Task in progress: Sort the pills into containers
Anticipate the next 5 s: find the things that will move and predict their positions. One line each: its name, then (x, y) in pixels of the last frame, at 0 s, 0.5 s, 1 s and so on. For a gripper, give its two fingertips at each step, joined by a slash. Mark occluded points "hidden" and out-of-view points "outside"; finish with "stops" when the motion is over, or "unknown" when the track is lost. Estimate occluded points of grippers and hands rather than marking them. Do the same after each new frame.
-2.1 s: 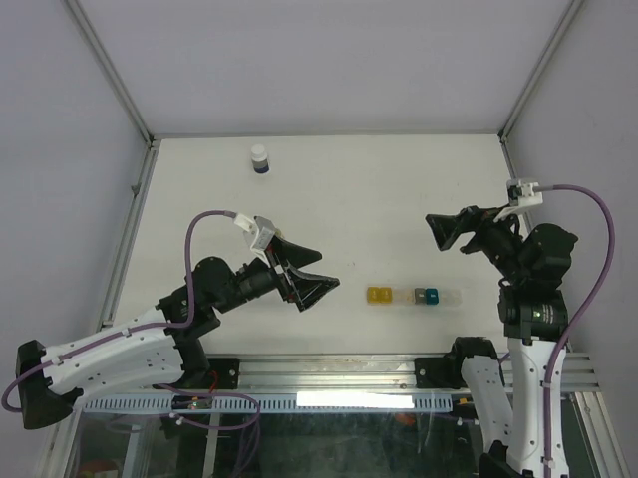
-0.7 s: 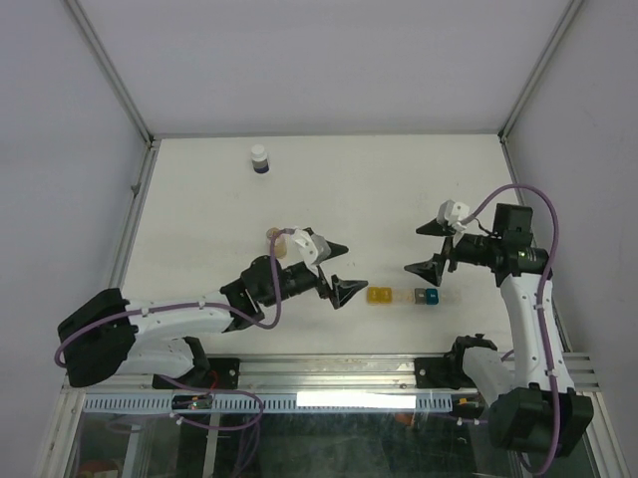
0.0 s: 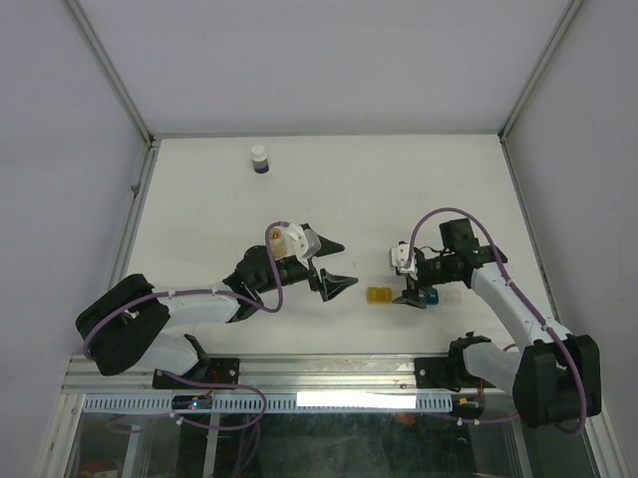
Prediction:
robot's left gripper: (344, 248)/(357, 278) (345, 251)/(357, 282) (345, 251)/(356, 282) (345, 252)/(356, 281) (344, 252)/(355, 282) (344, 253)/(354, 279) (348, 268)/(358, 271) (365, 276)/(374, 275) (372, 279)/(377, 279) stops
robot's right gripper: (392, 301)/(390, 269) (388, 307)/(384, 278) (384, 308)/(381, 285) (383, 306)/(380, 288) (382, 306)/(379, 289) (383, 302)/(381, 288) (381, 291)/(381, 276) (379, 289)/(379, 274) (378, 287)/(378, 272) (379, 285)/(379, 270) (380, 285)/(382, 268)

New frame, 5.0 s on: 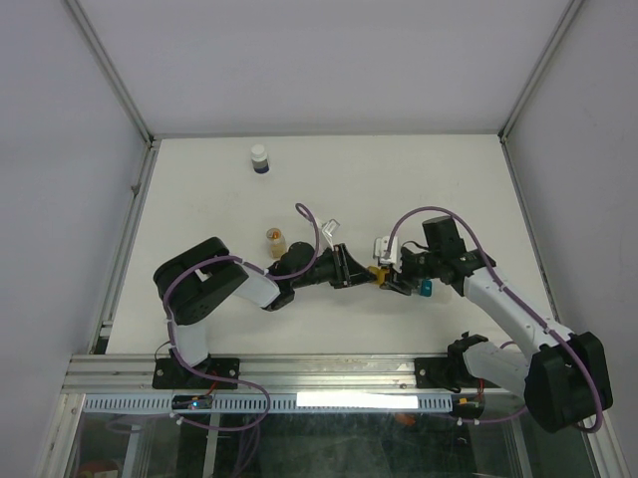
multicolored pill organizer: (410, 284) (407, 285) (407, 286) (407, 282) (406, 285) (406, 288) (407, 289) (402, 297) stops
robot's left gripper: (372, 278)/(376, 277) (368, 282)/(372, 282) (369, 283)/(373, 283) (369, 277)/(373, 277) (370, 281)/(373, 280) (368, 282)/(371, 281) (368, 281)/(371, 281) (362, 292)/(366, 292) stops
robot's right gripper: (380, 285)/(381, 268) (382, 286)/(385, 259) (376, 294)/(377, 267) (379, 285)/(380, 270) (377, 288)/(378, 269) (376, 288)/(377, 273) (377, 287)/(378, 274) (383, 270)/(390, 249) (376, 297)/(378, 264) (372, 299)/(373, 267) (380, 282)/(386, 256)

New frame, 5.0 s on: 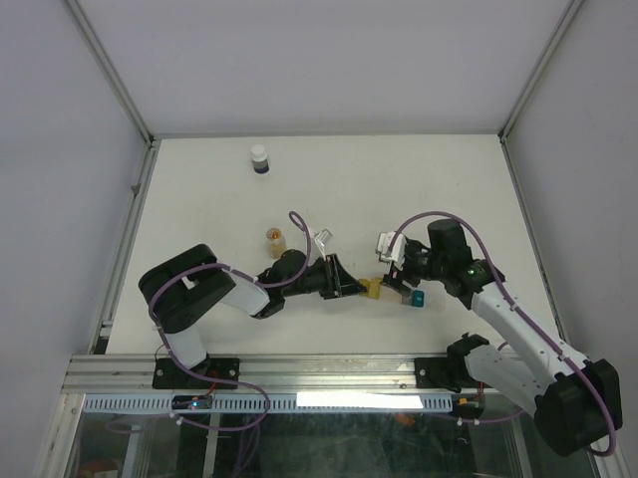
multicolored pill organizer: (401, 295) (400, 295) (396, 289) (392, 276) (388, 273) stops
clear pill bottle: (276, 242) (276, 242) (276, 242) (276, 242) (276, 242) (276, 242) (276, 242) (276, 242) (276, 242) (277, 243) (313, 256)
robot's left gripper: (362, 290)/(366, 289) (362, 291)/(365, 290) (359, 286)/(363, 286) (354, 269)/(364, 268) (340, 266)/(355, 265) (327, 236)/(347, 242) (280, 212)/(312, 221) (265, 230)/(293, 234) (263, 228)/(283, 230) (269, 231)/(283, 233) (293, 227)/(304, 230)
robot's right gripper: (380, 282)/(386, 256) (380, 273)/(386, 257) (378, 273)/(388, 248) (386, 268)/(398, 241) (387, 269)/(400, 242) (387, 269)/(399, 241) (377, 256)/(383, 224) (375, 266)/(382, 237) (375, 270)/(382, 244) (376, 270)/(382, 244) (374, 277)/(376, 249)

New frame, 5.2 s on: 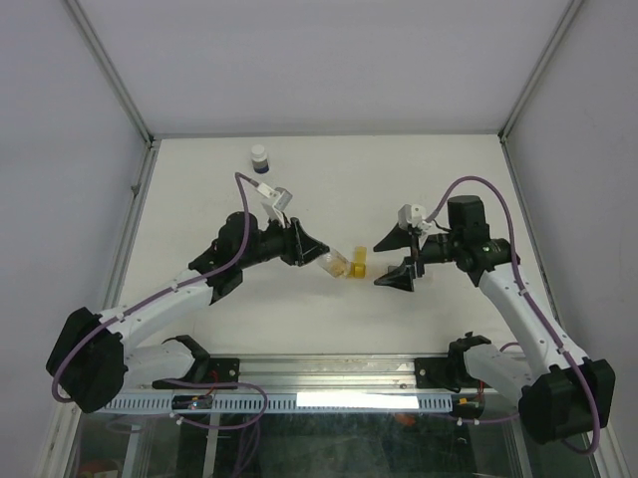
clear pill bottle: (332, 262) (355, 265) (364, 265) (363, 265) (368, 266) (379, 267) (383, 270) stops
robot's left gripper: (320, 243)/(328, 247) (348, 249)/(356, 253) (355, 252)/(363, 256) (356, 249)/(363, 252) (341, 247)/(354, 269) (340, 248)/(346, 292) (348, 255)/(352, 297) (364, 261)/(365, 291) (372, 261)/(373, 283) (375, 261)/(376, 279) (374, 259)/(377, 272)
robot's right gripper: (374, 281)/(373, 250) (367, 283)/(367, 251) (357, 282)/(359, 257) (356, 277)/(357, 263) (360, 286)/(358, 268) (373, 284)/(371, 265) (375, 289)/(372, 269) stops

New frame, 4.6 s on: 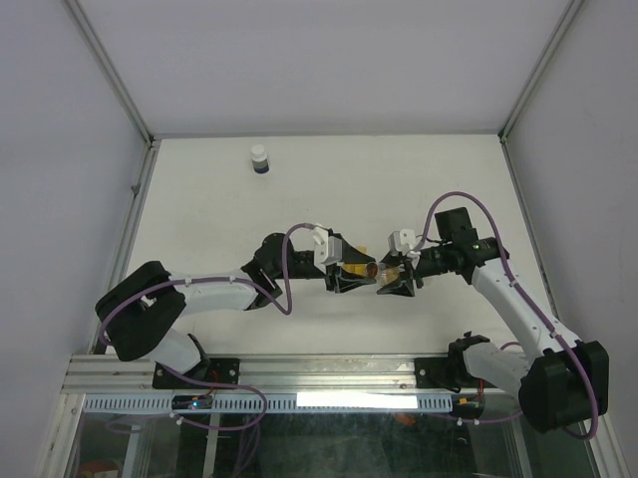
robot's left gripper: (375, 263)/(376, 278) (371, 259)/(377, 268) (361, 254)/(376, 272) (360, 248)/(365, 286) (372, 258)/(374, 281) (374, 264)/(375, 279) (372, 262)/(376, 274) (367, 252)/(375, 277) (356, 253)/(365, 293) (369, 255)/(376, 291) (375, 259)/(379, 282)

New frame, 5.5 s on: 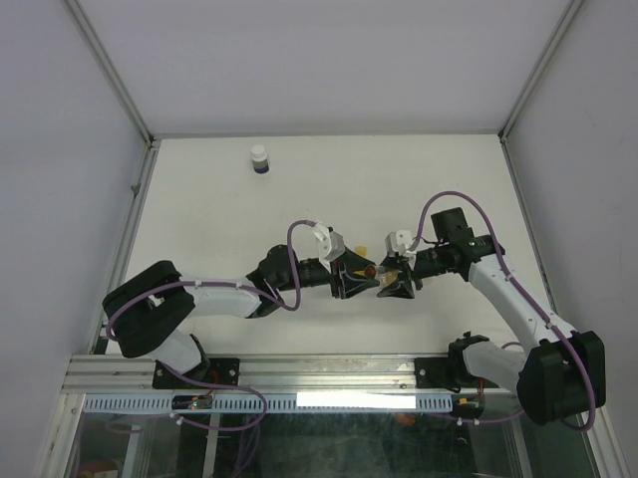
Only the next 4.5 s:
robot's left gripper: (375, 266)/(379, 279) (373, 266)/(380, 277) (356, 259)/(371, 285) (359, 252)/(368, 289) (373, 260)/(378, 281) (373, 265)/(378, 276) (367, 260)/(383, 275) (352, 260)/(367, 294) (366, 254)/(375, 284) (374, 267)/(377, 280)

